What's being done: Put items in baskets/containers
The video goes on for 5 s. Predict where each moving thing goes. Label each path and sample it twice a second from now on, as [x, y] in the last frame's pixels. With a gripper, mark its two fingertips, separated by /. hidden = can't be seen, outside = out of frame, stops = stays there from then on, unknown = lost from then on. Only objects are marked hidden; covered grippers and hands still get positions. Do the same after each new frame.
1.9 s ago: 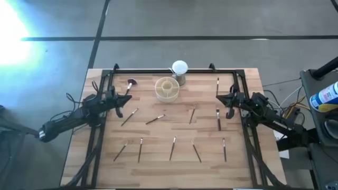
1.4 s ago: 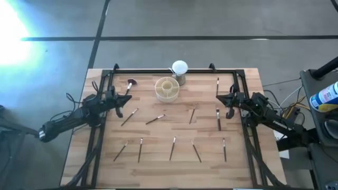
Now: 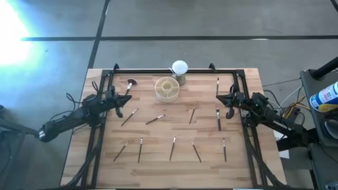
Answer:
slim makeup brush: [130, 117] [130, 117] [130, 117] [130, 117] [130, 117] [130, 117] [130, 117] [130, 117] [129, 117] [127, 116] [142, 100]
robot's left gripper: [132, 98]/[132, 98] [132, 97]/[132, 97] [131, 93]/[131, 93] [133, 90]/[133, 90] [142, 96]/[142, 96] [150, 99]/[151, 101] [141, 109]/[142, 111] [135, 108]/[137, 110] [136, 108]/[138, 109] [137, 106]/[137, 106] [148, 90]/[148, 90]

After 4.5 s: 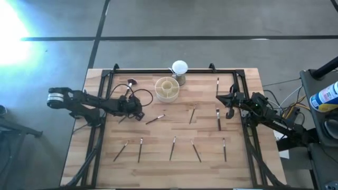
slim makeup brush: [127, 116] [142, 100] [157, 86] [166, 79] [170, 80] stops
robot's left gripper: [137, 106]/[137, 106] [148, 90]/[148, 90] [158, 78]/[158, 78] [172, 70]/[172, 70] [174, 74]/[174, 74] [173, 75]/[174, 76] [164, 84]/[164, 86] [149, 98]/[149, 99] [149, 105]/[149, 107] stops

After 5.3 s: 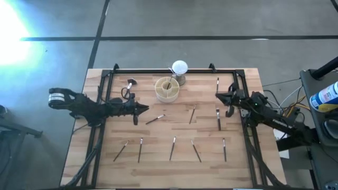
flat makeup brush: [219, 120] [219, 120] [219, 120] [219, 120] [219, 120] [219, 119] [212, 113] [194, 101] [180, 86] [172, 78] [170, 78]
robot's right gripper: [215, 95]/[215, 95] [213, 100]/[213, 100] [217, 109]/[218, 108] [216, 112]/[219, 110] [214, 112]/[215, 111] [211, 111]/[211, 111] [204, 105]/[204, 105] [189, 94]/[189, 94] [179, 78]/[179, 78] [171, 71]/[171, 71] [170, 70]/[170, 70]

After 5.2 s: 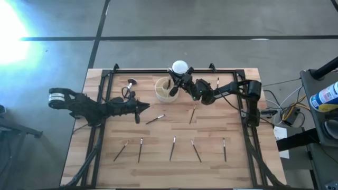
flat makeup brush: [170, 79] [169, 80] [167, 83] [163, 83] stops
robot's left gripper: [150, 105]/[150, 106] [150, 105]/[150, 106] [150, 105]/[150, 106] [150, 105]/[150, 107] [151, 98]/[151, 99] [142, 86]/[142, 86] [132, 83]/[135, 85] [130, 85]/[133, 86] [130, 86]/[132, 87] [127, 86]/[131, 88] [130, 87]/[132, 88]
robot's right gripper: [170, 72]/[170, 72] [169, 73]/[169, 73] [168, 75]/[169, 74] [170, 75]/[170, 75] [182, 85]/[182, 85] [193, 85]/[193, 85] [194, 85]/[194, 85] [194, 85]/[194, 85] [194, 85]/[194, 85] [193, 87]/[193, 87] [193, 88]/[193, 88]

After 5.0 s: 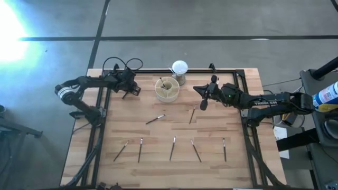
fan makeup brush: [130, 88] [133, 83] [142, 78] [153, 77] [165, 77] [172, 80] stops
robot's left gripper: [130, 87]/[132, 88] [132, 83]/[133, 83] [142, 77]/[143, 77] [146, 75]/[146, 76] [160, 70]/[160, 71] [167, 75]/[167, 75] [161, 81]/[161, 81] [160, 99]/[160, 99] [161, 106]/[161, 106] [166, 111]/[166, 111] [166, 112]/[167, 115]

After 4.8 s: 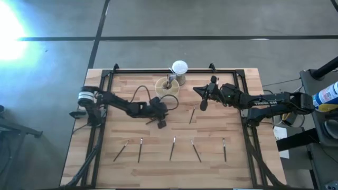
small dark-tipped makeup brush: [155, 119] [155, 119] [157, 117] [157, 115] [156, 108] [155, 97] [156, 91] [164, 88] [169, 89] [168, 91] [165, 95]
robot's left gripper: [167, 112]/[168, 114] [164, 113]/[165, 115] [164, 114]/[164, 114] [165, 110]/[165, 110] [166, 106]/[166, 106] [156, 93]/[156, 93] [155, 86]/[155, 86] [167, 84]/[167, 84] [169, 85]/[169, 85] [170, 87]/[170, 87] [170, 89]/[170, 90]

